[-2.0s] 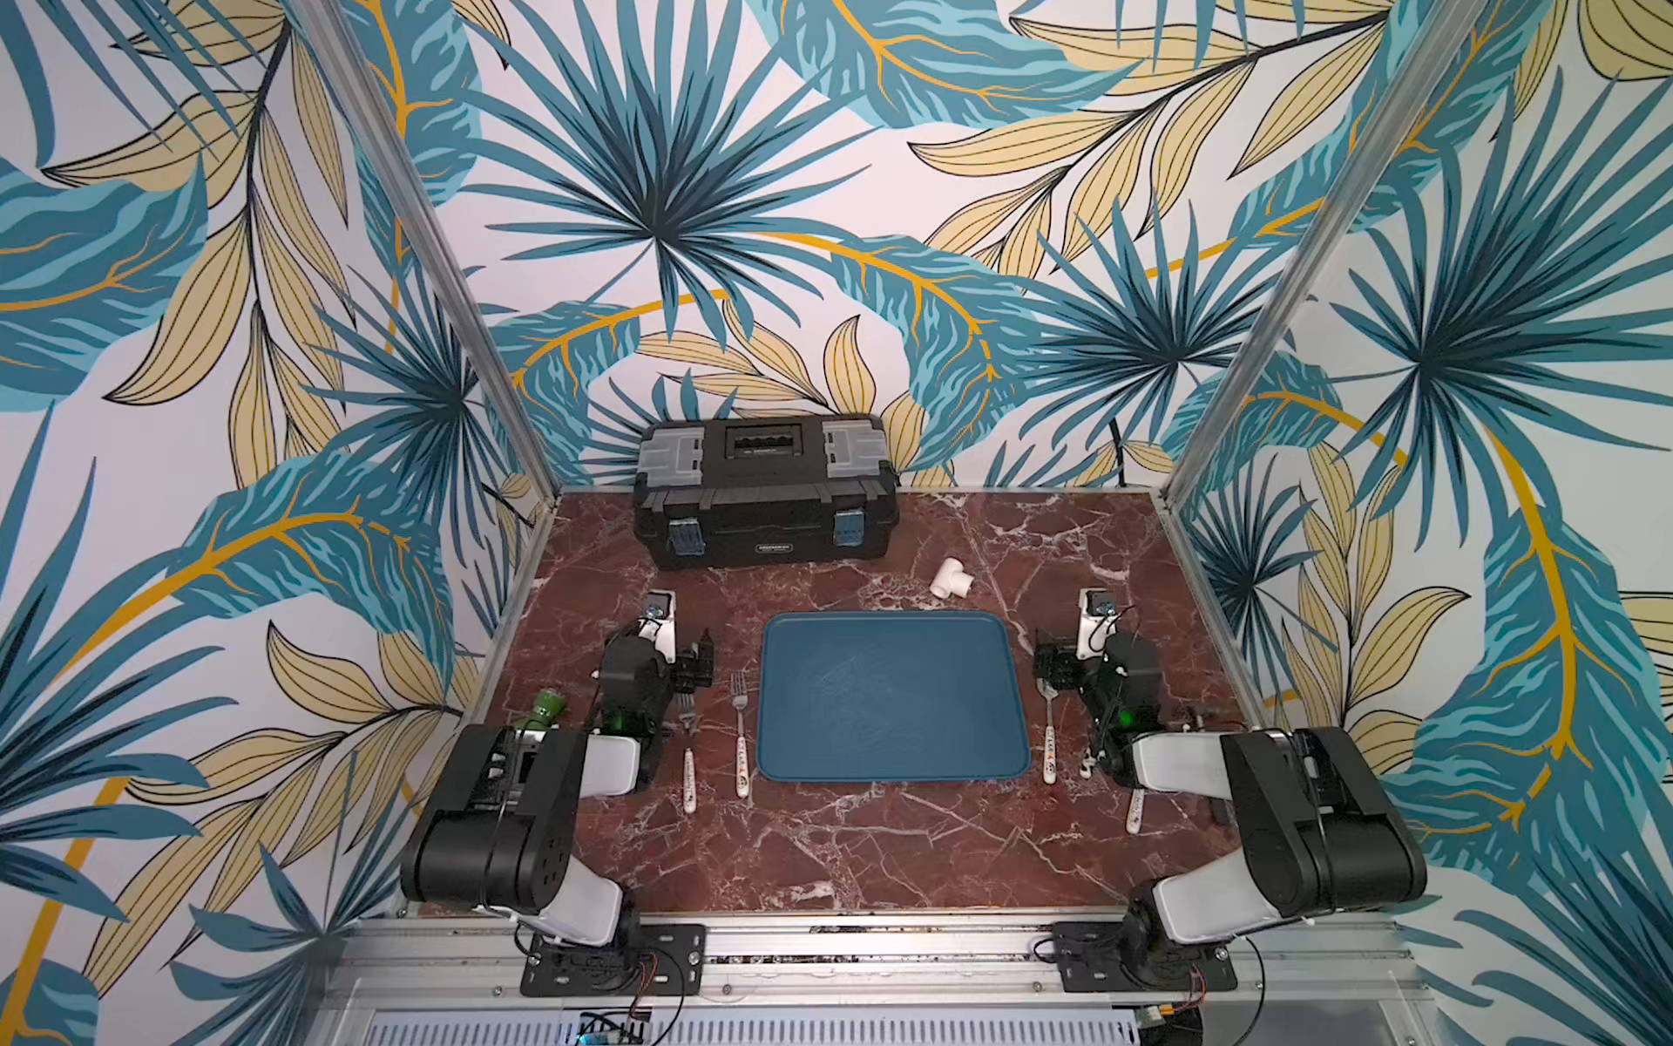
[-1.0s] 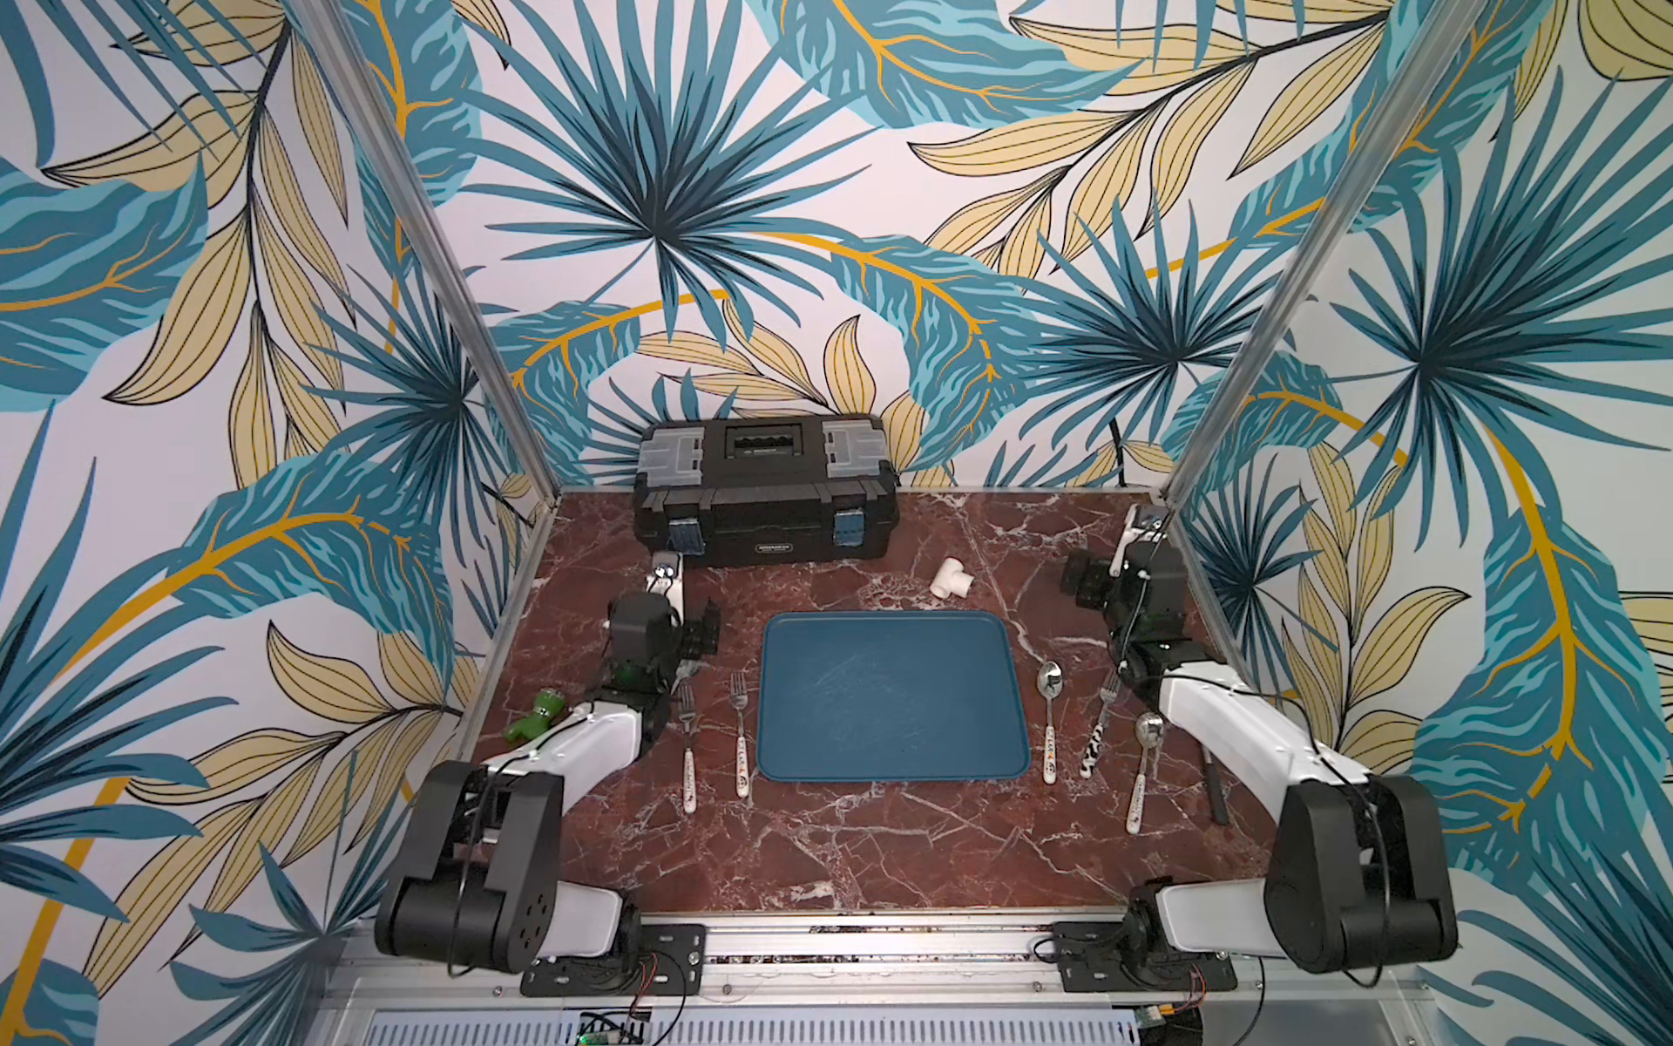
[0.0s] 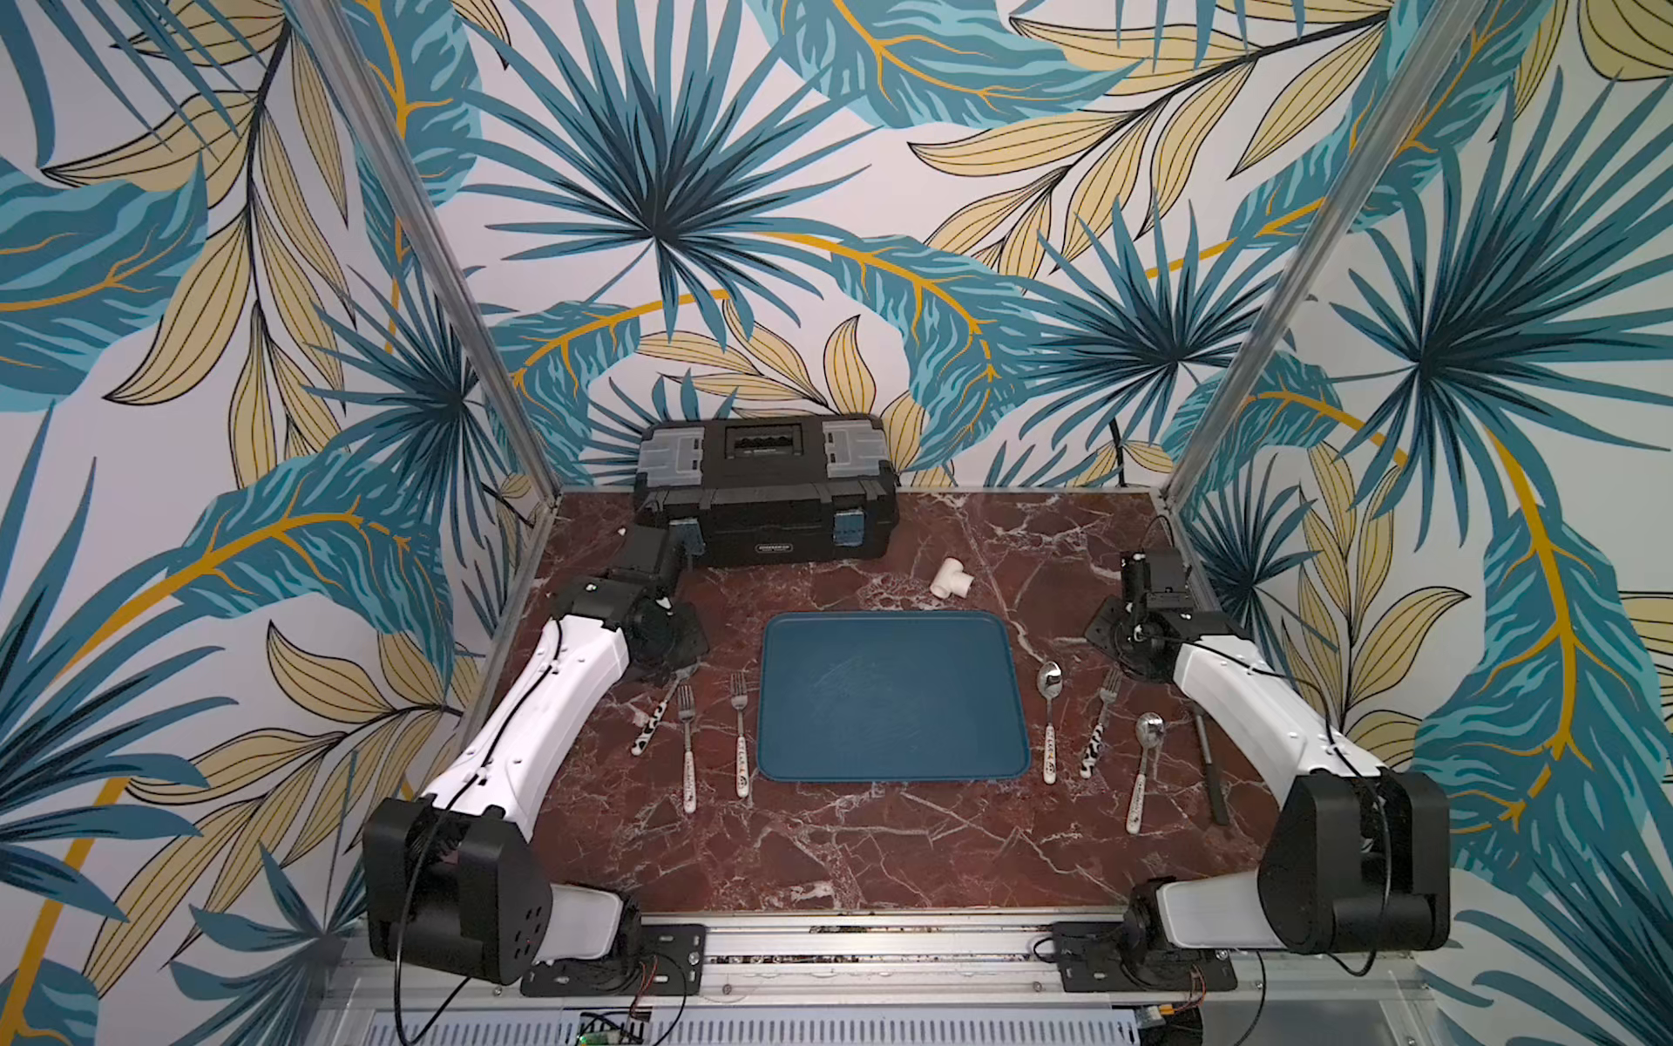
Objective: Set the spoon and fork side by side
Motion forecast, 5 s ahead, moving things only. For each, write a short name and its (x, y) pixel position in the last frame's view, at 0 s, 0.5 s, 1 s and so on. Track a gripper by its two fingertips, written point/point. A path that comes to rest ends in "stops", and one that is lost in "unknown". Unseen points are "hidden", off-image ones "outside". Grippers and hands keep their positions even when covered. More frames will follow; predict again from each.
fork with white patterned handle: (687, 758) (687, 758) (687, 758) (691, 754) (709, 731) (726, 708) (773, 683) (790, 689) stops
robot's left gripper: (676, 658)/(686, 654) (669, 754)/(702, 738) (667, 784)/(698, 770) (673, 783)/(693, 774) (677, 783)/(688, 779) (711, 760)/(721, 757) (792, 694)/(801, 693) (791, 712)/(800, 711) (793, 726)/(802, 725) (782, 725)/(818, 720) (782, 615)/(827, 610)
robot's right gripper: (1103, 630)/(1124, 643) (1083, 636)/(1108, 651) (1082, 633)/(1108, 648) (1082, 633)/(1108, 648) (1082, 635)/(1108, 650) (1081, 636)/(1107, 651) (1083, 635)/(1108, 650) (1086, 634)/(1112, 648) (1086, 633)/(1113, 648) (1086, 632)/(1115, 648) (1105, 663)/(1136, 679)

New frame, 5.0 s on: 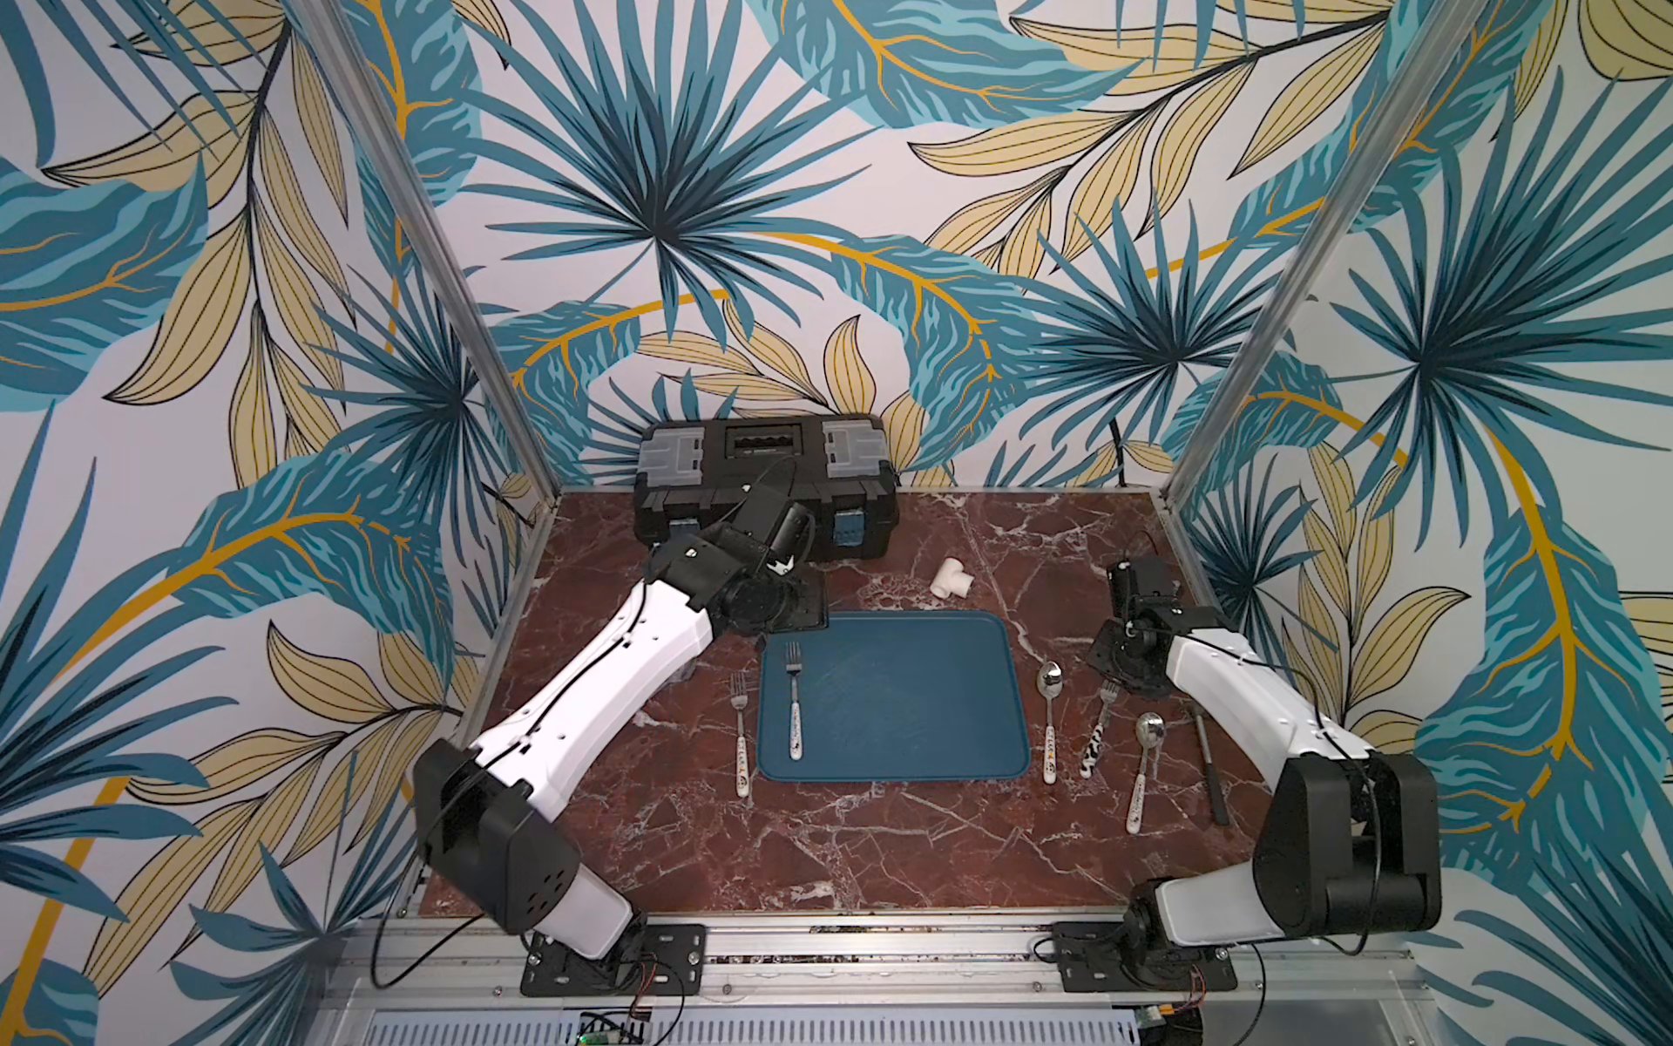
oval spoon with white handle: (1048, 722) (1048, 722) (1053, 722) (1061, 722) (936, 664) (844, 687) (828, 695) stops
robot's left gripper: (782, 615)/(827, 610) (771, 647)/(814, 643) (765, 646)/(807, 643) (753, 651)/(802, 646) (690, 647)/(741, 633) (673, 659)/(724, 640) (677, 661)/(728, 643) stops
robot's right gripper: (1105, 663)/(1136, 680) (1064, 715)/(1090, 726) (1045, 748)/(1066, 754) (1056, 748)/(1064, 750) (933, 683)/(941, 683) (837, 711)/(845, 710) (822, 715)/(830, 715) (824, 721)/(832, 721) (821, 725)/(829, 725) stops

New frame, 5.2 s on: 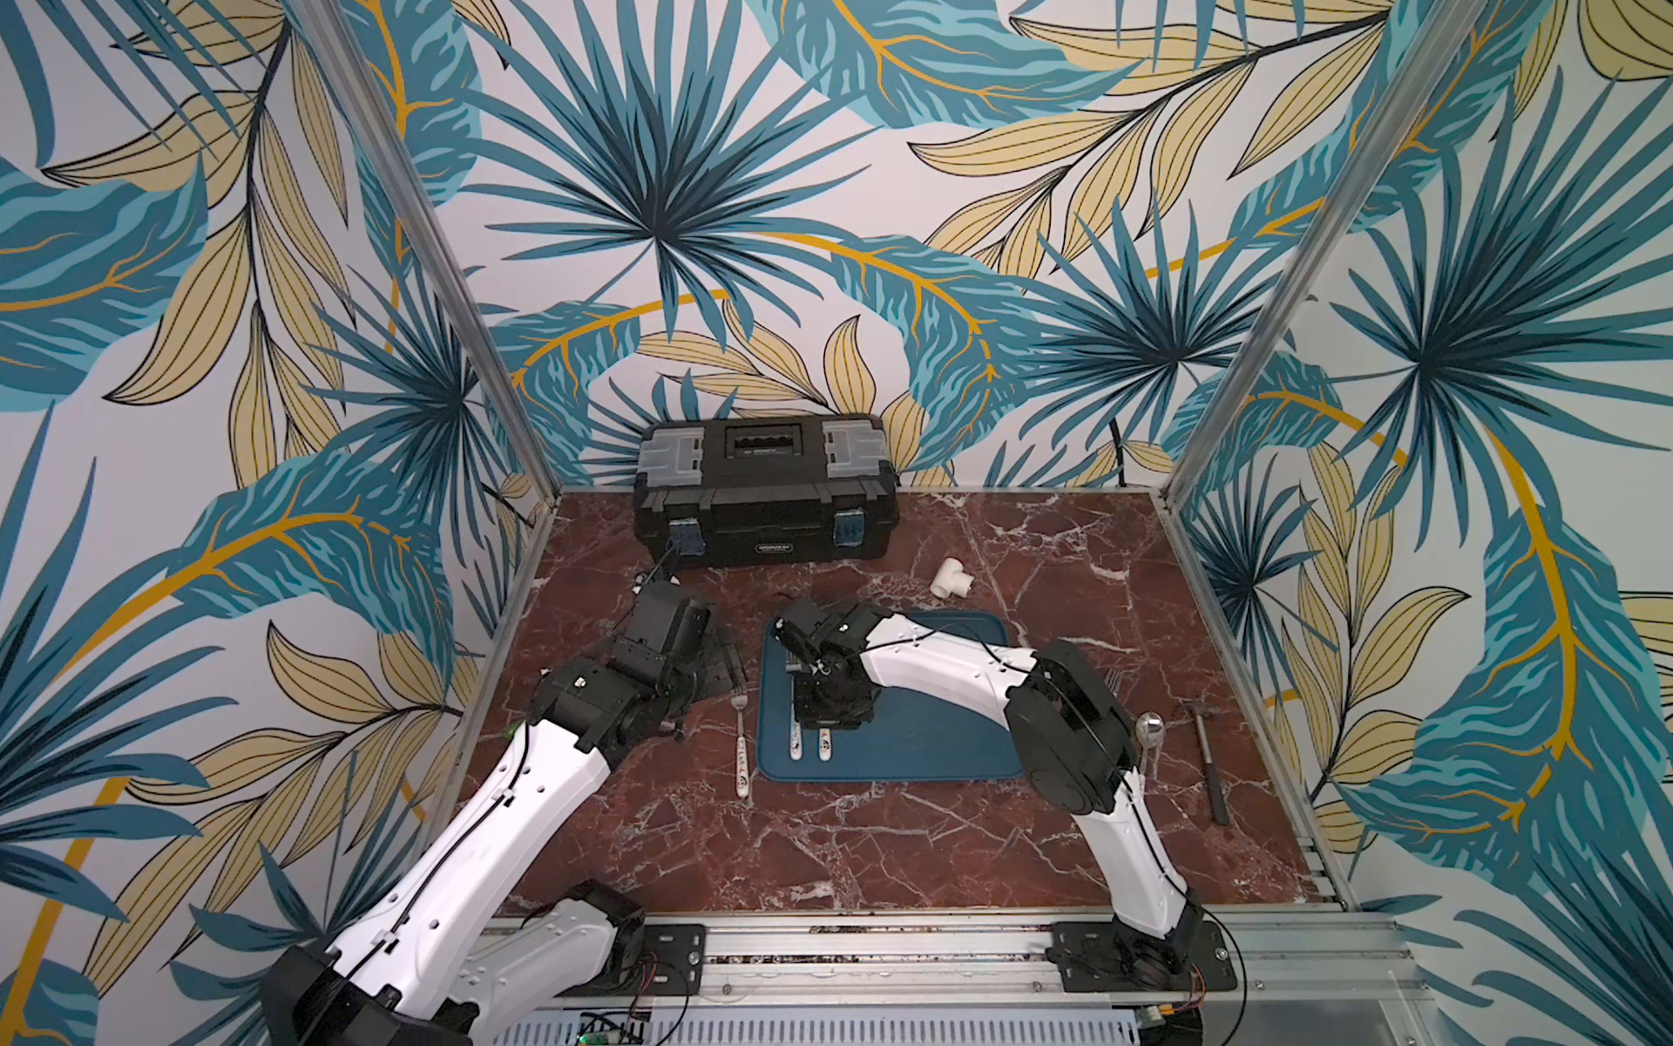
robot's left gripper: (680, 670)/(735, 651) (681, 670)/(736, 651) (680, 677)/(734, 657) (685, 711)/(731, 692) (687, 718)/(733, 697) (692, 719)/(737, 697) (666, 698)/(713, 673) (622, 668)/(674, 638) (640, 655)/(685, 626) (674, 671)/(712, 643) (666, 684)/(705, 654)
robot's right gripper: (809, 725)/(830, 725) (811, 710)/(833, 709) (845, 664)/(867, 663) (984, 690)/(1007, 693) (1047, 698)/(1071, 707) (1029, 711)/(1052, 718) (1114, 725)/(1141, 742) (1149, 748)/(1184, 776) (1129, 770)/(1155, 794) (897, 665)/(918, 668) (821, 703)/(845, 702)

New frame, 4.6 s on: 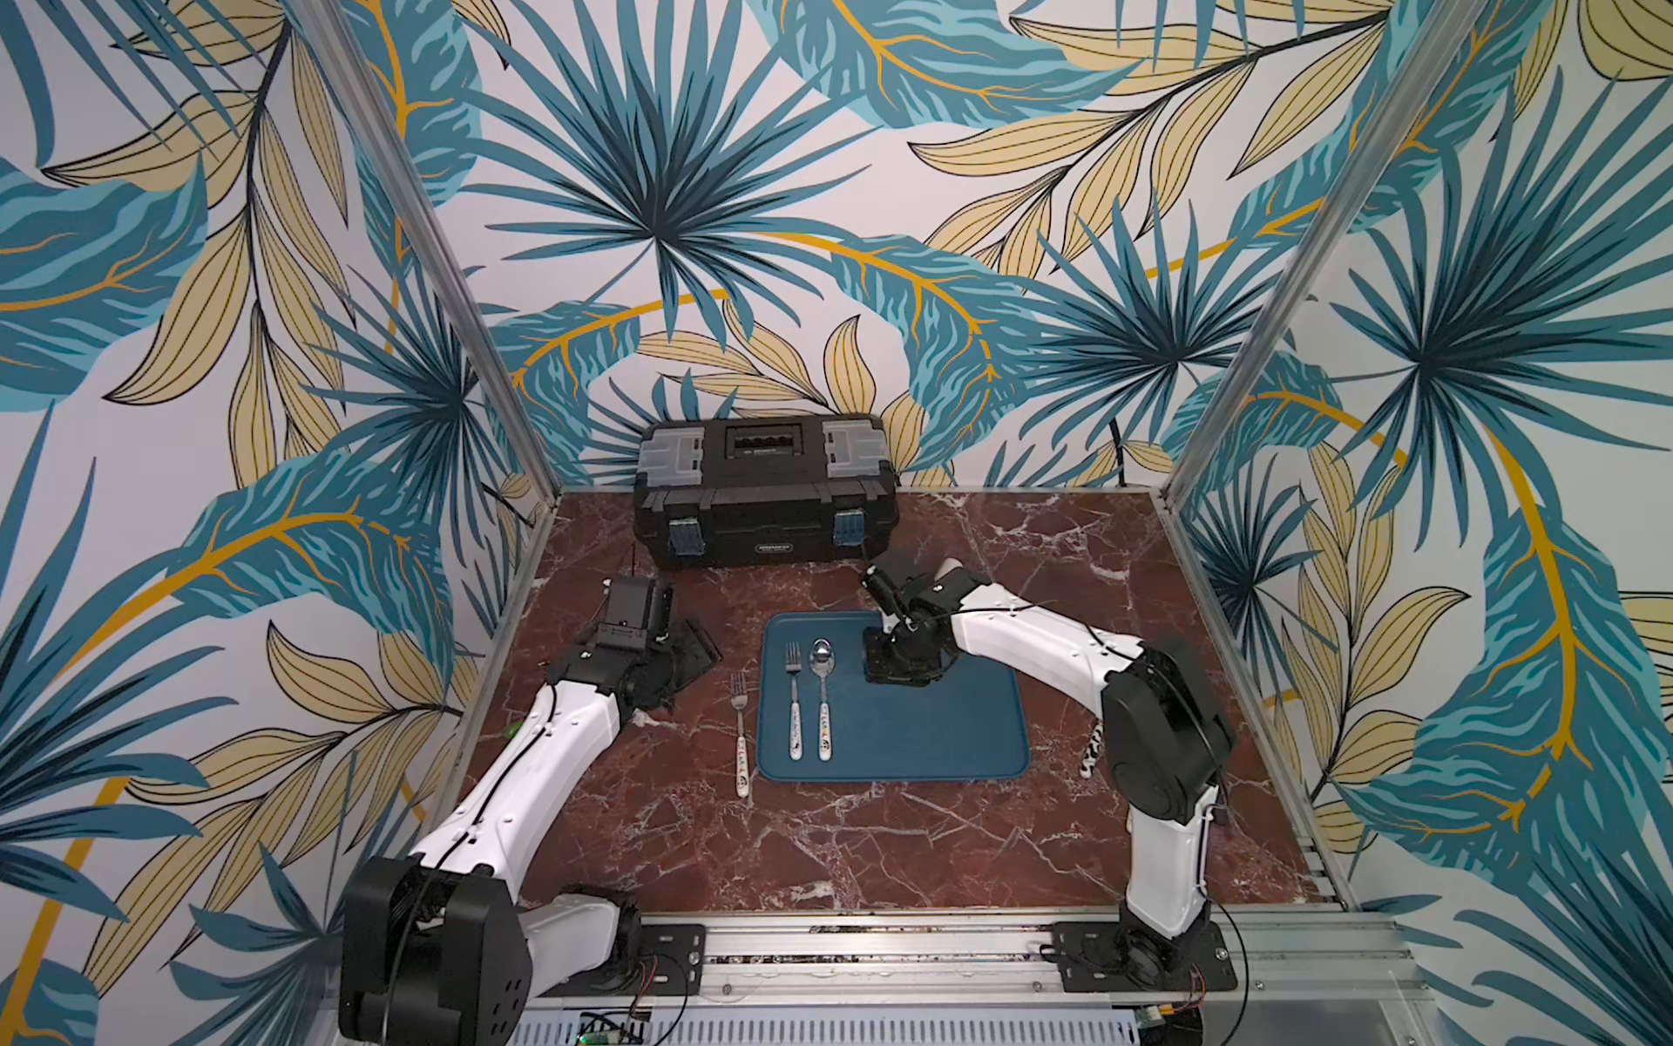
oval spoon with white handle: (823, 701) (823, 701) (829, 701) (880, 684) (1002, 692) (1072, 713) (1083, 720) stops
square spoon with white handle: (1142, 774) (1142, 774) (1142, 774) (1142, 774) (1142, 774) (1142, 774) (1142, 774) (1142, 773) (1142, 768) (1120, 743) (965, 683)
robot's right gripper: (868, 677)/(891, 678) (817, 707)/(841, 706) (824, 727)/(839, 725) (848, 723)/(856, 722) (1034, 703)/(1042, 706) (1064, 741)/(1079, 744) (1120, 759)/(1150, 773) (1132, 794)/(1160, 813) (1132, 803)/(1138, 808) (1109, 772)/(1115, 776) (940, 694)/(947, 695)

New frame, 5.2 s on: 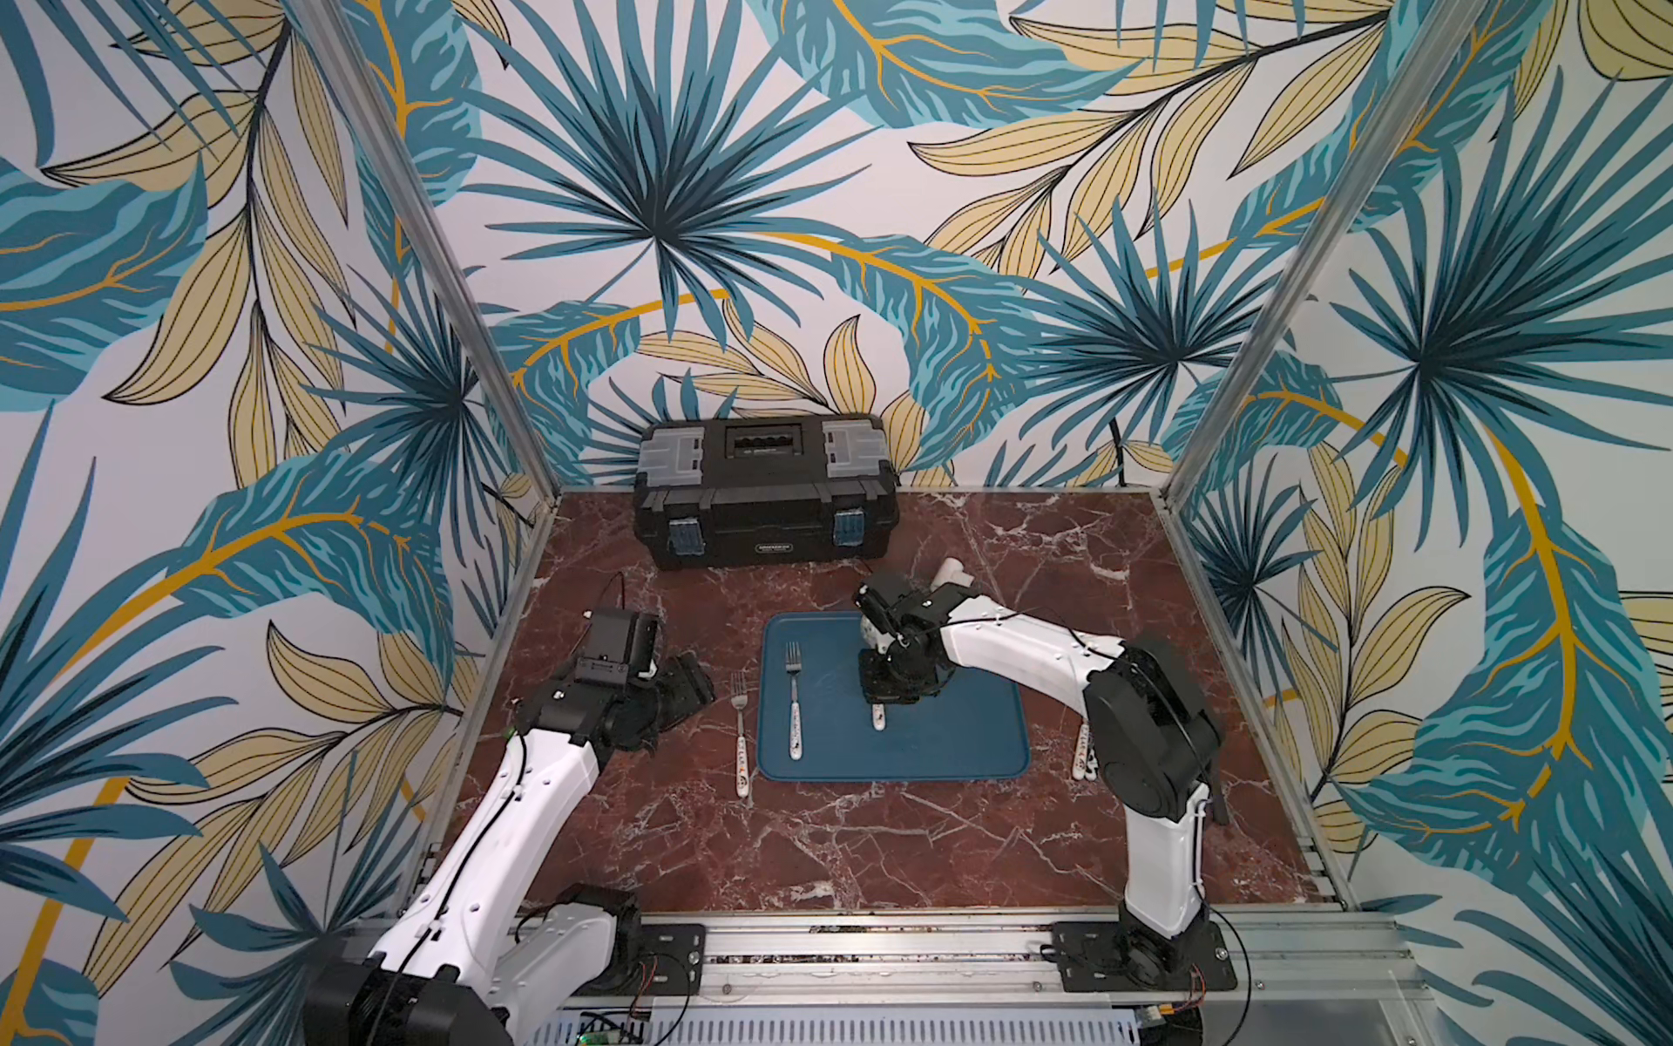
square spoon with white handle: (876, 672) (831, 696) stops
robot's left gripper: (665, 714)/(710, 684) (662, 722)/(707, 691) (664, 722)/(709, 692) (665, 722)/(710, 691) (667, 722)/(712, 691) (667, 725)/(712, 694) (696, 763)/(736, 746) (707, 754)/(746, 737) (717, 758)/(746, 747) (719, 759)/(732, 754) (711, 747)/(720, 744)
robot's right gripper: (875, 699)/(881, 698) (830, 721)/(837, 721) (821, 735)/(828, 735) (823, 730)/(829, 730) (819, 730)/(830, 730) (812, 722)/(839, 722) (860, 655)/(883, 656) (926, 678)/(948, 680) (934, 685)/(956, 687) (936, 681)/(958, 684) (979, 680)/(1001, 685)

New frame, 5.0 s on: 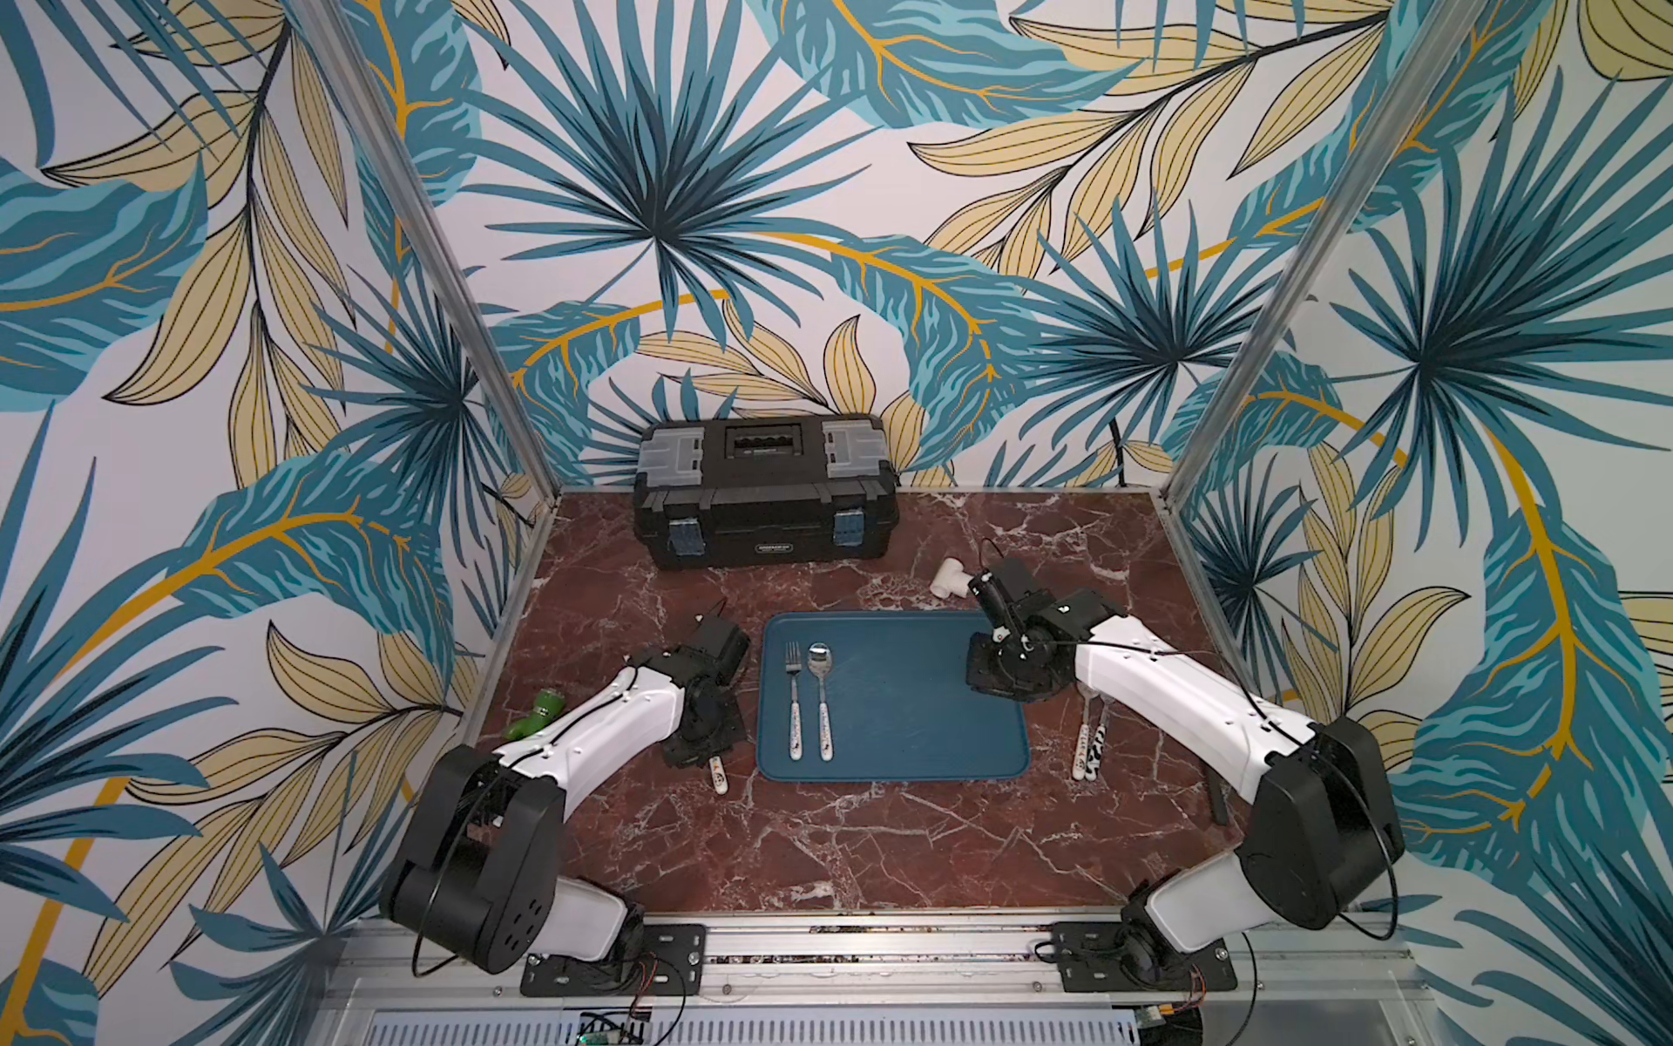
oval spoon with white handle: (1085, 722) (1085, 722) (1085, 722) (1085, 722) (1085, 722) (1085, 722) (1085, 722) (1085, 722) (1085, 720) (1083, 715) (984, 669)
fork with white patterned handle: (708, 732) (850, 672) (876, 701) stops
robot's left gripper: (709, 751)/(718, 748) (848, 683)/(858, 682) (875, 715)/(883, 715) (869, 718)/(878, 717) (868, 715)/(876, 714) (867, 716)/(892, 713) (856, 697)/(892, 697) (840, 628)/(881, 625) (809, 642)/(850, 639) (792, 639)/(833, 634) (719, 648)/(781, 641)
robot's right gripper: (974, 680)/(996, 685) (1028, 698)/(1051, 705) (1045, 702)/(1068, 710) (1050, 712)/(1073, 720) (1049, 712)/(1073, 720) (1051, 711)/(1078, 720) (1064, 709)/(1092, 720) (1075, 733)/(1100, 745) (1067, 739)/(1086, 749) (1072, 741)/(1080, 745) (982, 684)/(990, 686)

